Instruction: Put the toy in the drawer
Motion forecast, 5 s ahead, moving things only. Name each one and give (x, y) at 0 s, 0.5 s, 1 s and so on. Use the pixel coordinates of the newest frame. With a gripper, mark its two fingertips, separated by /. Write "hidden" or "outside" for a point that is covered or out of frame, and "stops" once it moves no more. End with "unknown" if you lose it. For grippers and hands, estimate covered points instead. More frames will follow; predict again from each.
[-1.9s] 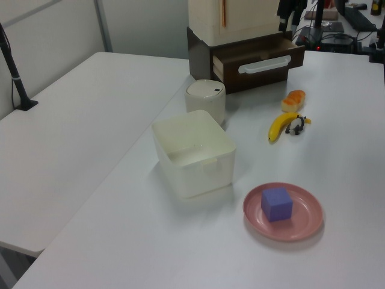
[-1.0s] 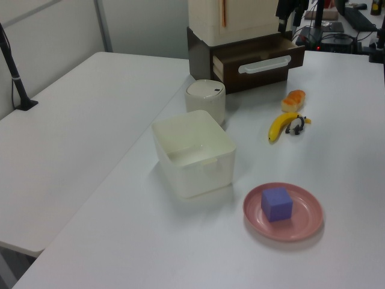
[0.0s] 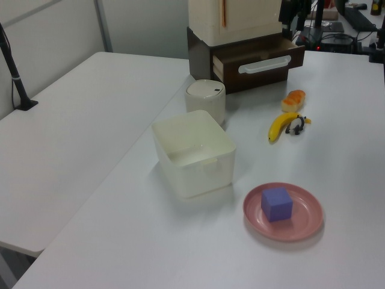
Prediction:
toy panda: (296, 125) (296, 125) (296, 125) (296, 125) (296, 125) (296, 125) (297, 125) (317, 132) (335, 137) stops
gripper: (300, 31)/(286, 37) (300, 33)/(286, 39) (303, 52)/(291, 63) (297, 75)/(289, 90) (296, 94)/(291, 112) (296, 107)/(295, 128) (296, 117)/(297, 135) (296, 122)/(296, 129) (297, 126)/(297, 127) (299, 115)/(300, 127) (308, 111)/(313, 134)

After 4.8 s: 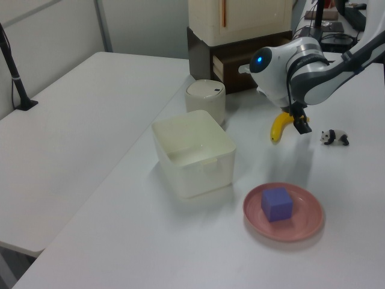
toy panda: (335, 137) (335, 137) (335, 137) (335, 137) (335, 137) (335, 137) (335, 137) (335, 137) (335, 137) (330, 134) (311, 103)
gripper: (305, 108)/(309, 131) (312, 118)/(319, 141) (311, 116)/(317, 138) (304, 118)/(307, 139) (325, 123)/(330, 146) (347, 114)/(352, 138) (343, 121)/(348, 144) (341, 126)/(346, 149) (341, 133)/(345, 148) (337, 133)/(339, 143) (315, 113)/(314, 122)

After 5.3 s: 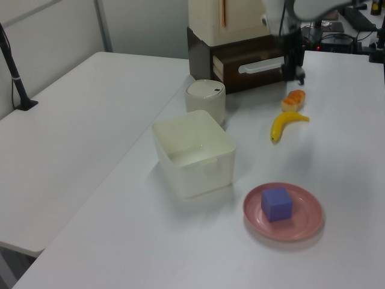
toy panda: (295, 73) (284, 27) (268, 23) (265, 24) (271, 36) (275, 52) stops
gripper: (299, 76)/(296, 84) (287, 32)/(280, 35) (269, 28)/(261, 31) (271, 28)/(263, 31) (275, 32)/(267, 36) (282, 28)/(264, 36) (287, 24)/(268, 29) (294, 22)/(277, 30) (287, 30)/(272, 40) (292, 21)/(279, 29) (296, 25)/(285, 33)

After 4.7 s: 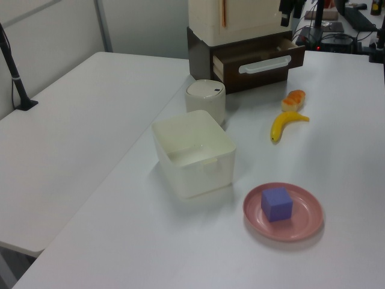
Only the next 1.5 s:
gripper: (297, 18)/(285, 26) (289, 35)/(278, 44) (300, 29)/(290, 37) (296, 27)/(288, 35)

